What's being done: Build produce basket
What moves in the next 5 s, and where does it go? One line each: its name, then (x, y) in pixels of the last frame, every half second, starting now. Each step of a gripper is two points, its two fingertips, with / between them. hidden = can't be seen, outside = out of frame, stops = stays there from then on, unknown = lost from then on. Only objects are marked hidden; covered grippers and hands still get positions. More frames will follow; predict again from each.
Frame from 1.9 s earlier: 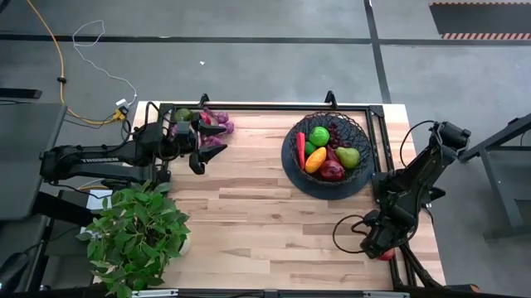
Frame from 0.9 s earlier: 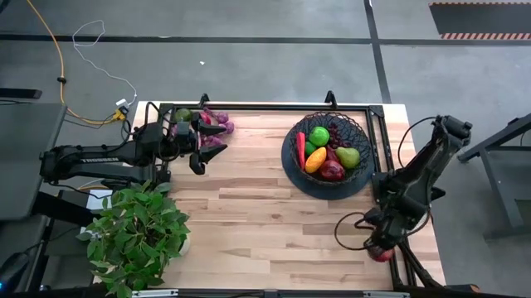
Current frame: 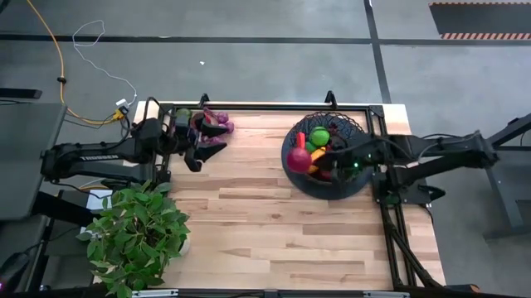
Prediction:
dark red round fruit: (299, 160) (287, 137) (287, 137) (310, 137) (334, 136) (347, 136) stops
robot's left gripper: (229, 130)/(227, 144) (239, 131)/(238, 146) (239, 129)/(239, 144) (238, 127)/(239, 142) (238, 126)/(239, 141) (238, 126)/(239, 141) (238, 126)/(239, 141) (236, 127)/(237, 142) (222, 125)/(222, 140) stops
robot's right gripper: (314, 165)/(314, 165) (302, 142)/(302, 142) (302, 142)/(302, 142) (310, 136)/(310, 136) (354, 139)/(354, 139) (356, 139)/(356, 139) (354, 140)/(357, 138) (348, 131)/(356, 126) (318, 129)/(319, 122) (312, 134)/(312, 125) (312, 134)/(312, 125)

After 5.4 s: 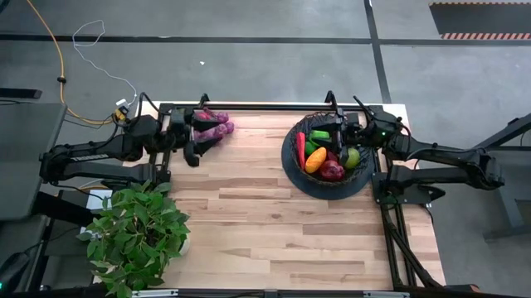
purple garlic string: (203, 132) (203, 132) (203, 132) (203, 132) (203, 132) (203, 133) (209, 131) (222, 125) (235, 118) (250, 128) (253, 136)
robot's left gripper: (221, 123)/(223, 136) (212, 118)/(222, 125) (202, 129)/(212, 134) (202, 128)/(213, 133) (205, 130)/(215, 135) (200, 134)/(211, 140) (204, 136)/(212, 140) (211, 127)/(216, 129) (218, 115)/(222, 118) (234, 132)/(236, 138) (237, 142)/(237, 148)
robot's right gripper: (312, 138)/(312, 129) (312, 139)/(311, 130) (311, 142)/(311, 133) (311, 143)/(310, 134) (310, 144)/(310, 135) (310, 144)/(310, 135) (310, 144)/(310, 135) (311, 143)/(310, 134) (306, 137)/(306, 129) (286, 133)/(286, 124) (281, 126)/(282, 114)

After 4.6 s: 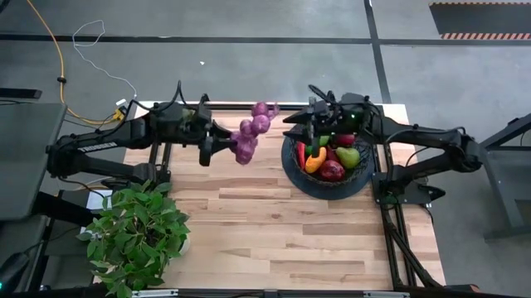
purple garlic string: (253, 132) (253, 137) (253, 138) (262, 134) (271, 130) (288, 132) (310, 137) stops
robot's left gripper: (236, 136)/(236, 142) (237, 142)/(237, 147) (238, 142)/(238, 148) (238, 142)/(238, 148) (236, 133)/(237, 142) (229, 111)/(230, 123) stops
robot's right gripper: (284, 133)/(284, 123) (281, 125)/(283, 113) (271, 129)/(273, 117) (271, 126)/(272, 122) (277, 121)/(277, 121) (315, 109)/(316, 109) (330, 131)/(331, 131) (328, 137)/(328, 137) (336, 133)/(336, 133) (333, 133)/(339, 131) (336, 119)/(346, 112)

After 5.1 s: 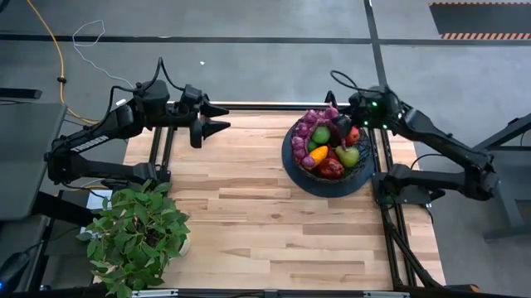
robot's left gripper: (228, 113)/(229, 124) (231, 122)/(230, 133) (231, 124)/(230, 136) (231, 123)/(230, 135) (232, 126)/(232, 140) (226, 121)/(232, 130) (197, 119)/(215, 124) (190, 115)/(209, 118) (193, 116)/(211, 117) (195, 121)/(213, 122) (196, 122)/(214, 123)
robot's right gripper: (330, 119)/(339, 112) (317, 135)/(318, 124) (306, 141)/(307, 129) stops

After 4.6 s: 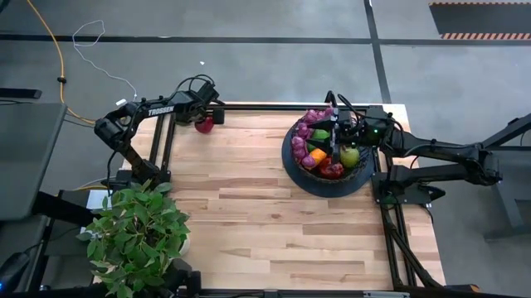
red pomegranate: (204, 123) (212, 118) (221, 112) (237, 119) (248, 132) (251, 137) (254, 138) (261, 136) (271, 135) (284, 134) (285, 129)
robot's left gripper: (196, 121)/(213, 122) (197, 123)/(214, 124) (203, 118)/(219, 118) (237, 106)/(244, 115) (247, 125)/(251, 138) (247, 125)/(251, 138) (252, 127)/(253, 139) (258, 129)/(260, 138) (270, 130)/(274, 131) (281, 131)/(286, 131) (284, 126)/(288, 128)
robot's right gripper: (306, 139)/(307, 127) (306, 139)/(307, 127) (306, 139)/(307, 127) (307, 136)/(307, 123) (288, 150)/(289, 134) (285, 149)/(286, 133) (285, 146)/(287, 130) (285, 148)/(289, 127) (285, 153)/(287, 130) (284, 147)/(288, 124) (284, 140)/(289, 118)

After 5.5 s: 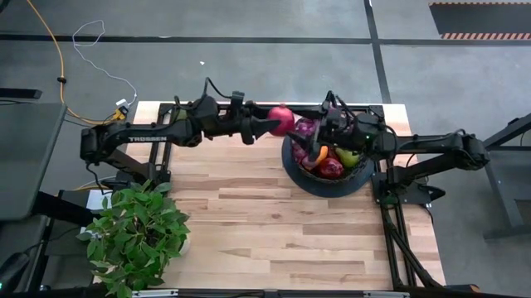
red pomegranate: (280, 121) (281, 123) (281, 126) (281, 128) (277, 123) (274, 123) (277, 118) (284, 109) (288, 109) stops
robot's left gripper: (279, 113)/(281, 122) (280, 117)/(281, 137) (281, 118)/(282, 138) (281, 118)/(282, 138) (279, 117)/(281, 135) (270, 114)/(272, 119) (270, 114)/(275, 115) (278, 104)/(282, 99) (282, 109)/(287, 105) stops
robot's right gripper: (288, 130)/(293, 111) (287, 140)/(287, 124) (287, 140)/(288, 123) (287, 139)/(288, 125) (287, 138)/(288, 124) (292, 127)/(294, 111) (290, 131)/(295, 109) (291, 120)/(303, 98) (280, 117)/(294, 97) (278, 119)/(292, 100) (280, 117)/(291, 101)

